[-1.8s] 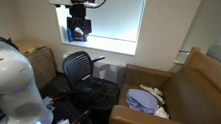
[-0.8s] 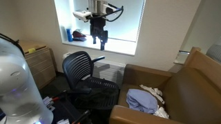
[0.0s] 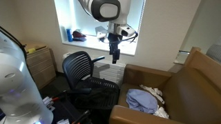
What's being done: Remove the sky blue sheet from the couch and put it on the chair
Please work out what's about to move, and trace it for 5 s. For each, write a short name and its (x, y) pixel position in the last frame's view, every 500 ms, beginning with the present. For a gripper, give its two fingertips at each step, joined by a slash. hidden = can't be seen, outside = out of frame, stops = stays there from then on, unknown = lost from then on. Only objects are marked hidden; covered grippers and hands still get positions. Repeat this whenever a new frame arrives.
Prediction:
gripper: (115, 63)/(111, 55) (125, 68)/(124, 60) (126, 67)/(125, 60) (123, 73)/(124, 64) (134, 80)/(136, 73) (136, 83)/(139, 77) (135, 86)/(139, 80) (140, 94)/(145, 89) (140, 98)/(145, 93) (142, 99)/(148, 94) (141, 97)/(147, 92)

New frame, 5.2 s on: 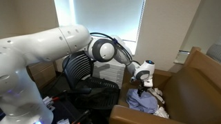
sky blue sheet: (142, 101) (142, 101) (142, 101) (142, 101) (142, 101) (142, 100) (142, 95) (142, 90) (139, 84) (133, 83) (127, 82)
gripper: (140, 96)/(145, 92) (136, 100)/(140, 95) (135, 101)/(140, 97) (137, 104)/(143, 100) (137, 105)/(143, 101) (139, 104)/(141, 103) (148, 94)/(148, 94) (149, 76)/(149, 76) (146, 59)/(146, 59) (142, 59)/(142, 58) (126, 65)/(126, 64)

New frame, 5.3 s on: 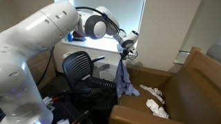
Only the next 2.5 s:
sky blue sheet: (124, 82) (118, 79) (113, 76) (108, 76) (107, 79) (106, 81)
gripper: (121, 61)/(121, 61) (119, 54)/(119, 54) (113, 58)/(113, 58) (108, 63)/(108, 63) (104, 69)/(104, 69) (97, 76)/(97, 76)

